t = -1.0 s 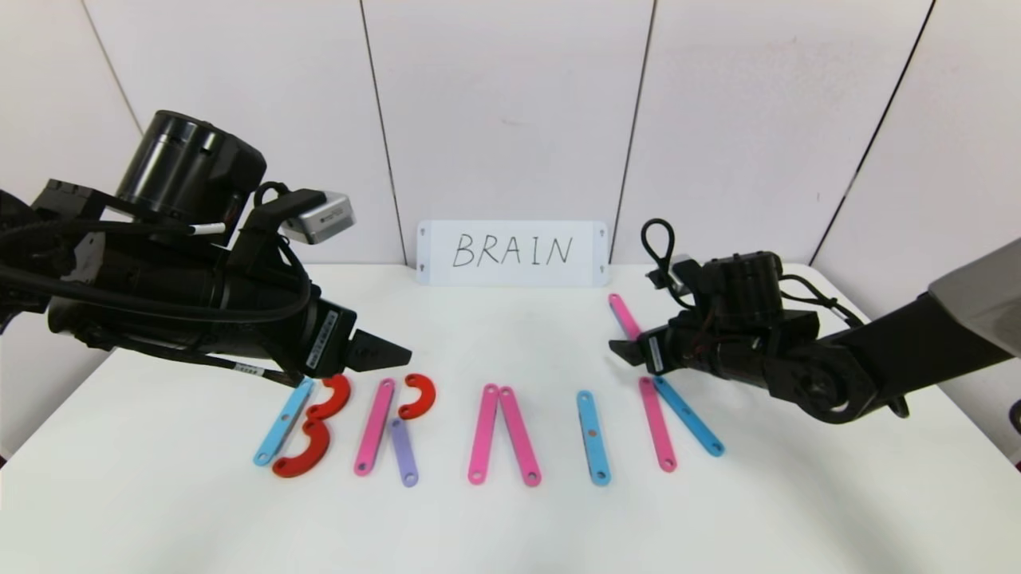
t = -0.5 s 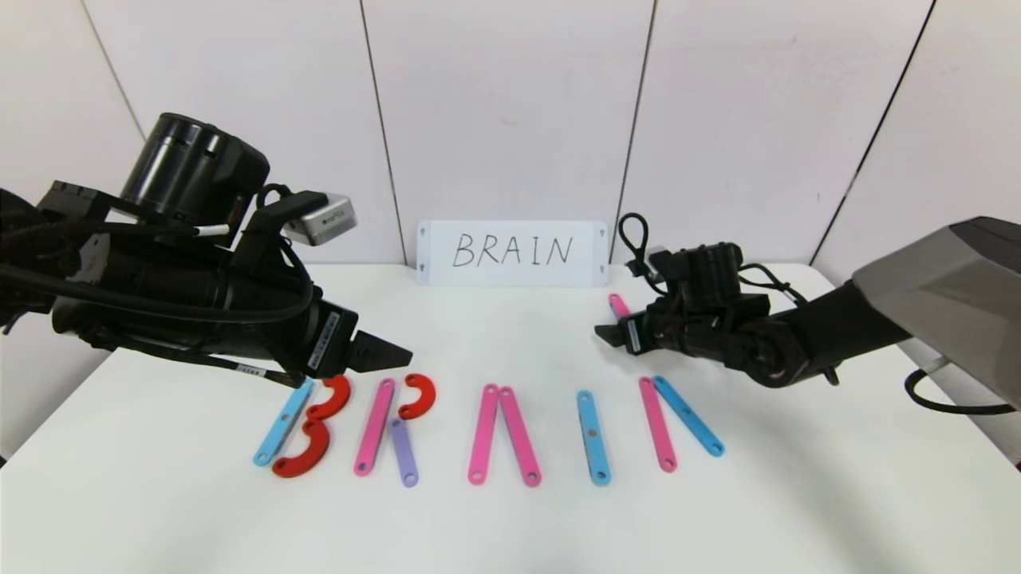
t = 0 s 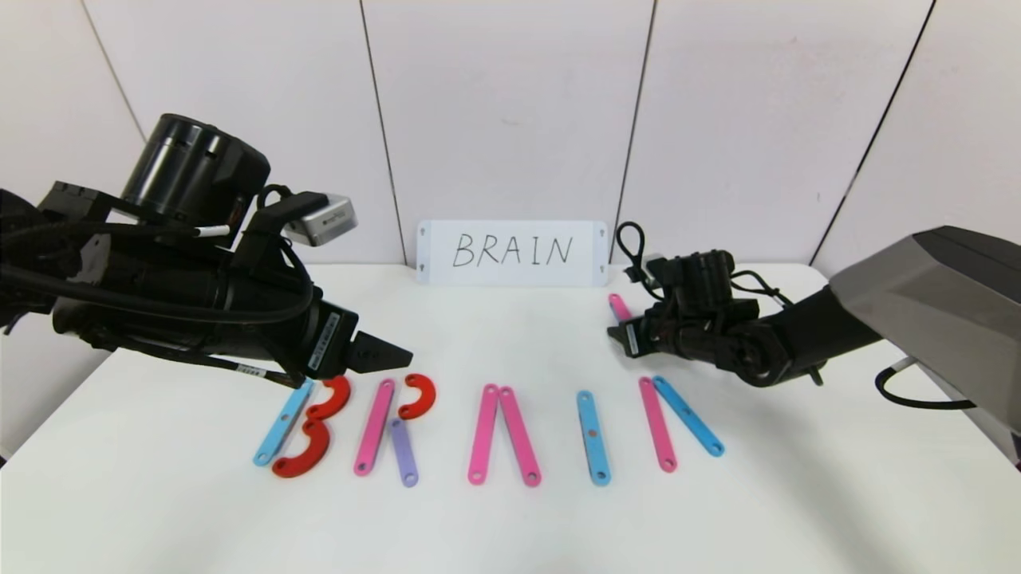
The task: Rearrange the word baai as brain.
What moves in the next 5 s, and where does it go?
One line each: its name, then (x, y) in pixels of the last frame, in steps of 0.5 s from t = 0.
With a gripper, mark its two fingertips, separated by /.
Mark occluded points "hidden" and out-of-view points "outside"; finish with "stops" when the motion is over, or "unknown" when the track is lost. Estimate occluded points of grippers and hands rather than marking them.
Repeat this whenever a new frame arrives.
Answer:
pink plastic strip: (633, 328) (654, 333) (674, 337) (696, 350) (712, 379) (716, 397) stops
robot's right gripper: (615, 331)/(645, 323) (628, 327)/(636, 325) (660, 321)/(669, 320) (696, 355)/(706, 355) (711, 383)/(721, 383) (714, 398)/(725, 399) (716, 406)/(727, 407) (714, 409)/(732, 410) (693, 404)/(757, 409) (690, 385)/(764, 391) (712, 365)/(788, 369)

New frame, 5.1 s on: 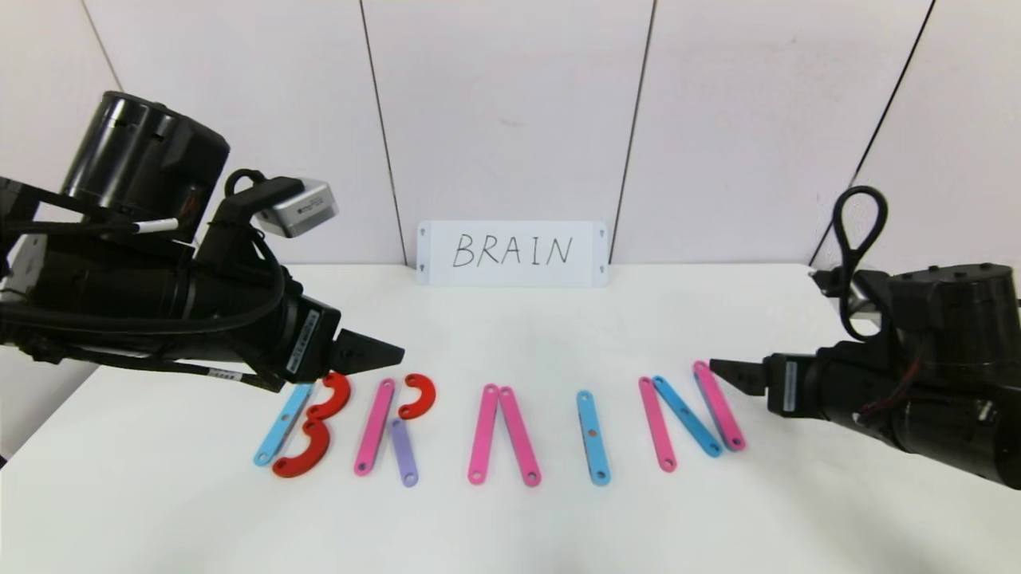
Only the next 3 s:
robot's left gripper: (326, 322)/(395, 354) (259, 357)/(335, 399) (97, 425)/(185, 491) outside/(15, 564) outside outside outside
robot's right gripper: (719, 364)/(798, 369) (813, 378)/(905, 381) (991, 480)/outside outside outside outside outside

